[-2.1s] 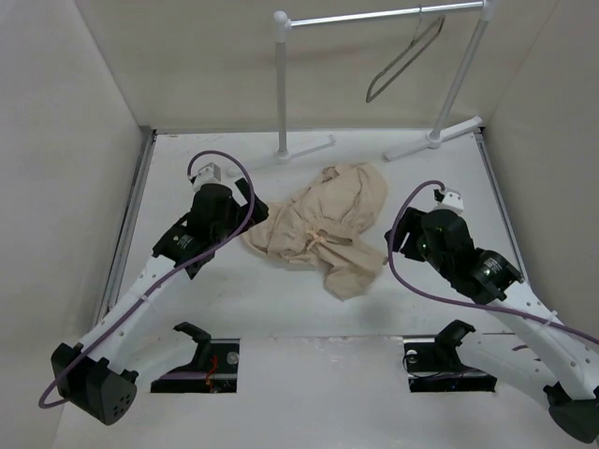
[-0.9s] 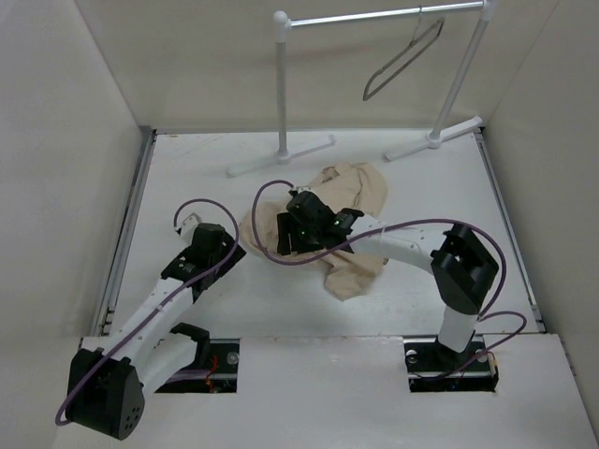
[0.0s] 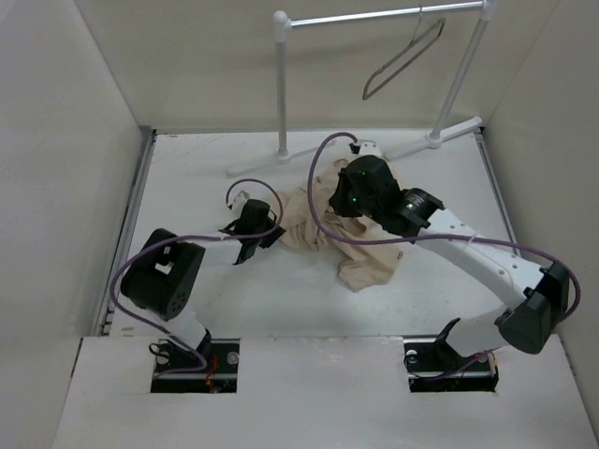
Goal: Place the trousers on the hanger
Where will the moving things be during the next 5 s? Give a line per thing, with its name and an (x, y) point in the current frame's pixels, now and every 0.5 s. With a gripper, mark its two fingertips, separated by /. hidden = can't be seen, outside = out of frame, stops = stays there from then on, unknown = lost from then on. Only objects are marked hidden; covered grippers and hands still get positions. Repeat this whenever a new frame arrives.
beige trousers: (341, 219) (327, 195) (339, 222) (335, 224) (320, 208) (283, 184) (270, 229) (270, 230) (272, 231) (271, 230) (267, 227)
robot's left gripper: (280, 231)/(282, 229) (186, 95)/(187, 93) (218, 136)/(233, 120) (286, 293)/(312, 290) (318, 293)/(322, 291) (183, 138)/(184, 136) (202, 246)/(211, 242) (178, 273)/(195, 260) (185, 276)/(194, 265) (177, 278)/(188, 262) (180, 274)/(181, 272)
robot's right gripper: (333, 199)/(335, 199) (397, 141)/(398, 142) (429, 153)/(430, 153) (397, 145)/(399, 145) (400, 143)/(401, 143) (423, 141)/(424, 142) (406, 257)/(409, 257) (415, 273)/(415, 273) (418, 260)/(434, 269) (416, 260)/(438, 272) (411, 271)/(411, 271)

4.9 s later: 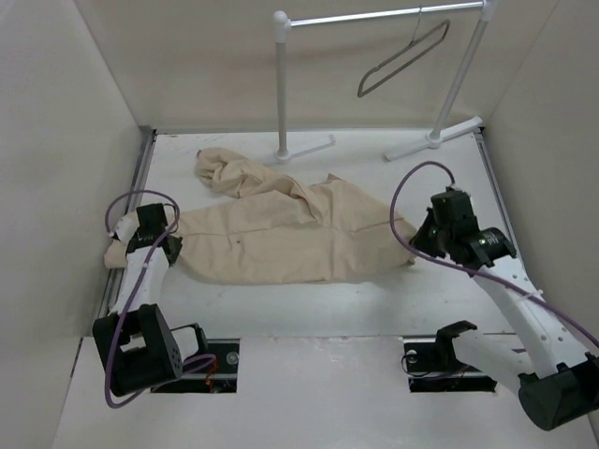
beige trousers: (268, 227) (266, 225) (266, 224) (266, 216) (269, 211) (278, 221) (276, 218) (262, 211) (265, 234) (265, 233) (270, 230)
robot's left gripper: (173, 254)/(173, 252) (175, 236)/(182, 225) (182, 282)/(191, 265) (182, 250)/(182, 249) (144, 179)/(145, 178) (150, 174)/(151, 172) (151, 161)/(152, 160) (127, 150)/(128, 149) (130, 167)/(130, 165) (130, 168)/(130, 166) (115, 155)/(116, 154)
robot's right gripper: (413, 242)/(413, 242) (381, 175)/(402, 186) (381, 224)/(398, 231) (375, 229)/(375, 229) (358, 267)/(378, 271) (393, 274)/(408, 285) (379, 249)/(393, 259) (394, 223)/(395, 223) (397, 272)/(419, 283) (388, 278)/(391, 280) (429, 211)/(429, 211)

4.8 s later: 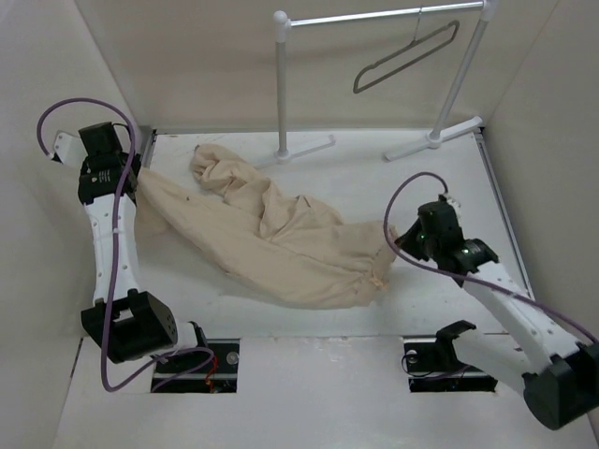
beige trousers: (265, 232) (281, 225) (291, 219) (285, 214) (285, 210) (301, 207) (311, 209) (314, 219) (319, 236) stops
robot's left gripper: (129, 167)/(129, 165) (107, 146)/(107, 144) (162, 194)/(163, 192) (162, 168)/(167, 161) (144, 213)/(153, 196) (163, 254)/(169, 236) (172, 252)/(172, 251) (108, 235)/(109, 234) (100, 266)/(109, 254) (198, 227)/(203, 223) (195, 258)/(203, 248)
robot's right gripper: (398, 242)/(398, 242) (460, 214)/(460, 214) (438, 179)/(451, 193) (395, 269)/(407, 280) (390, 262)/(391, 263) (432, 231)/(432, 231) (445, 230)/(445, 230) (472, 240)/(472, 240) (472, 255)/(476, 275) (397, 226)/(397, 226) (360, 273)/(362, 274)

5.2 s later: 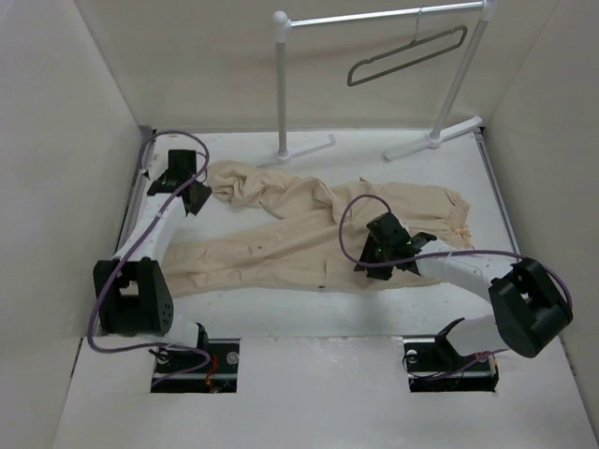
beige trousers: (316, 239) (316, 239) (316, 239) (315, 240) (310, 241) (306, 241) (306, 241) (306, 241) (304, 238) (299, 234) (298, 233)
robot's left gripper: (200, 205)/(205, 199) (220, 199)/(223, 195) (222, 199)/(225, 195) (192, 182)/(192, 181) (153, 202)/(153, 200) (145, 215)/(150, 199) (177, 197)/(187, 185) (177, 193)/(178, 192) (163, 167)/(164, 166) (158, 140)/(159, 139) (171, 174)/(180, 161)
robot's right gripper: (356, 269)/(367, 274) (352, 251)/(363, 256) (351, 254)/(362, 259) (368, 248)/(378, 254) (376, 258)/(385, 266) (387, 237)/(398, 245) (385, 222)/(397, 231) (449, 191)/(456, 202) (465, 196)/(472, 208) (461, 195)/(465, 200) (453, 195)/(457, 200)

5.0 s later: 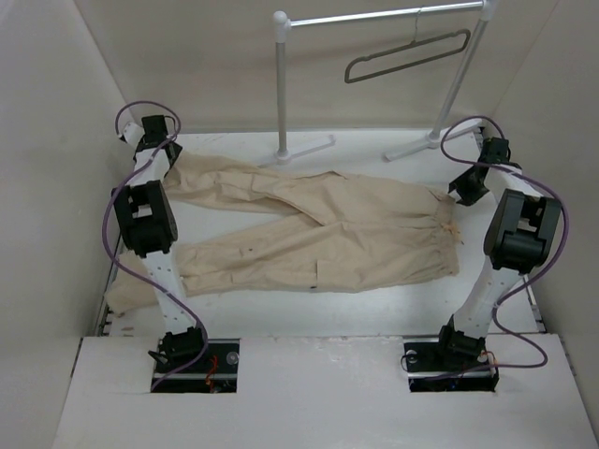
beige trousers: (298, 233) (298, 233) (298, 233) (299, 232) (298, 235) (298, 235) (298, 235) (298, 232) (298, 232) (300, 230) (308, 222)
robot's left gripper: (166, 168)/(174, 155) (192, 186)/(200, 173) (186, 193)/(188, 191) (171, 185)/(172, 184) (174, 246)/(177, 239) (157, 213)/(163, 200) (168, 201)/(173, 192) (173, 177)/(179, 167) (174, 178)/(181, 168) (179, 185)/(183, 178) (180, 174)/(186, 163)
robot's right gripper: (452, 194)/(459, 202) (447, 194)/(452, 200) (449, 196)/(449, 196) (461, 183)/(461, 183) (464, 187)/(464, 187) (466, 173)/(473, 189) (424, 206)/(425, 207) (435, 208)/(447, 223) (454, 188)/(462, 198) (460, 188)/(460, 188) (474, 167)/(482, 181)

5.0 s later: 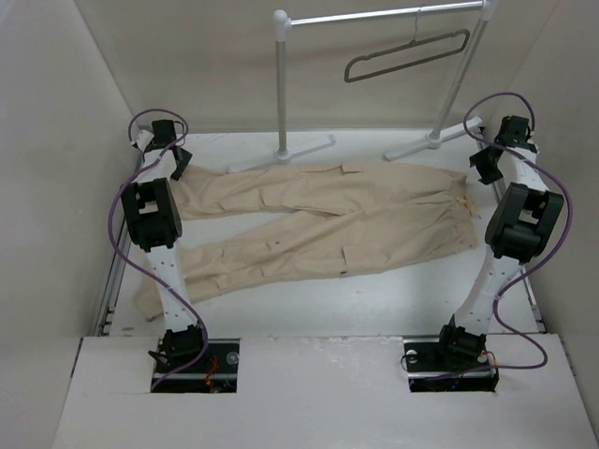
beige trousers: (308, 222) (308, 222) (308, 222) (308, 222) (309, 221) (309, 220) (310, 219) (306, 207) (307, 192) (302, 190) (301, 191)
robot's left gripper: (180, 174)/(186, 164) (165, 190)/(169, 183) (168, 313)/(171, 295) (164, 318)/(164, 302) (155, 282)/(156, 280) (158, 264)/(158, 262) (147, 266)/(148, 264) (126, 193)/(127, 191) (145, 154)/(146, 153) (146, 149)/(154, 139) (155, 159)/(169, 144)
robot's right gripper: (474, 168)/(481, 180) (417, 166)/(417, 166) (378, 254)/(385, 259) (379, 271)/(392, 279) (409, 263)/(413, 268) (455, 252)/(460, 264) (459, 251)/(459, 251) (456, 219)/(456, 219) (444, 165)/(444, 165) (439, 158)/(443, 166) (440, 189)/(450, 207)

